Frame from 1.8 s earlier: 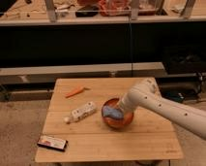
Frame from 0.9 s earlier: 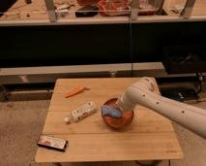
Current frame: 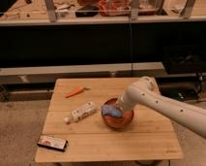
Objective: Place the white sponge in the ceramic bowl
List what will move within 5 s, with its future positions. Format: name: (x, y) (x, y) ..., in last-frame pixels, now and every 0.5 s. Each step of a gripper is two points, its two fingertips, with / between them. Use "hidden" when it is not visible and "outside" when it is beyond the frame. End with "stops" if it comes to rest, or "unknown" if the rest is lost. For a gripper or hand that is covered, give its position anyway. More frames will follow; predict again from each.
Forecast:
robot's right gripper: (119, 112)/(117, 110) (120, 112)/(116, 109) (121, 113)/(115, 108) (121, 113)/(115, 108) (123, 114)/(114, 107) (123, 114)/(114, 107) (122, 113)/(115, 107) (121, 111)/(118, 108) (121, 111)/(118, 108) stops

